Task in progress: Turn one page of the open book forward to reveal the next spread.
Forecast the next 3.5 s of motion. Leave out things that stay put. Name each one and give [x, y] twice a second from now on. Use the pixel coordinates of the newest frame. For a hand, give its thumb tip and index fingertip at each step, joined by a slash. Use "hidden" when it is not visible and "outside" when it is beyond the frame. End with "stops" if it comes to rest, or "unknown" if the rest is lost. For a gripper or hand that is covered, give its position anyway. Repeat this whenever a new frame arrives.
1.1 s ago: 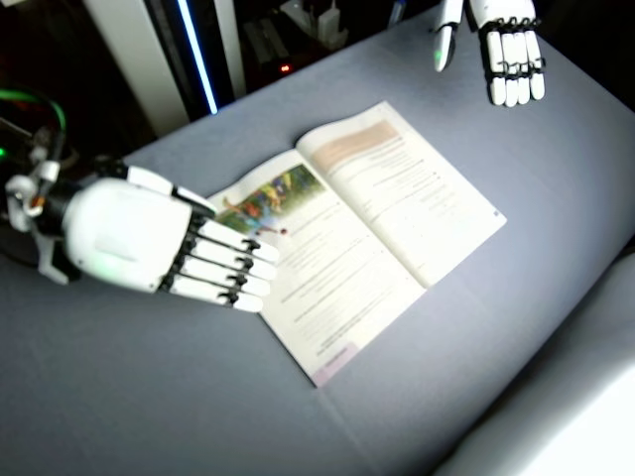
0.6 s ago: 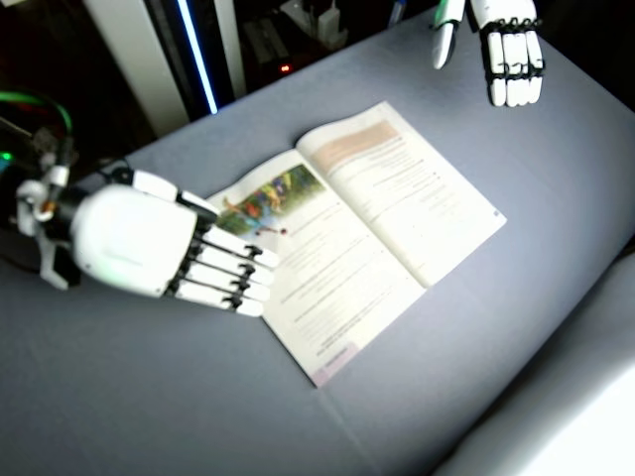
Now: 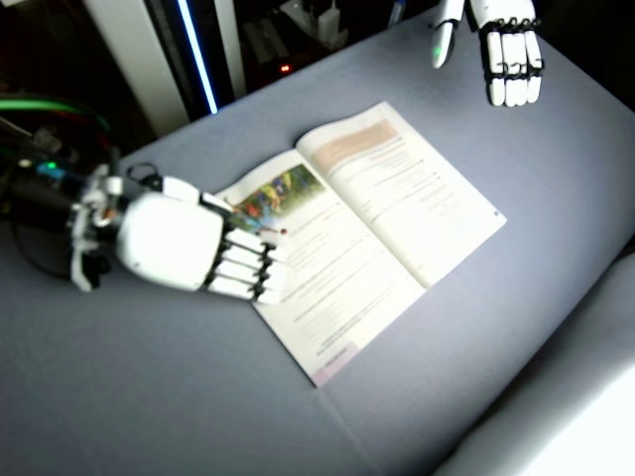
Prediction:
printed book page: [306, 260] [325, 251] [375, 215] [393, 187] [397, 187] stops
left white robot hand: [232, 209]/[286, 255] [254, 199]/[306, 242] [308, 167]/[361, 196] [346, 125]/[395, 144] [353, 68]/[404, 78] [350, 20]/[408, 27] [336, 46]/[406, 68] [279, 109]/[357, 172]
right white robot hand: [437, 65]/[497, 103] [436, 65]/[496, 103] [439, 64]/[499, 102] [448, 54]/[518, 90] [464, 49]/[536, 83] [468, 48]/[538, 83] [466, 42]/[535, 76] [474, 25]/[555, 53]

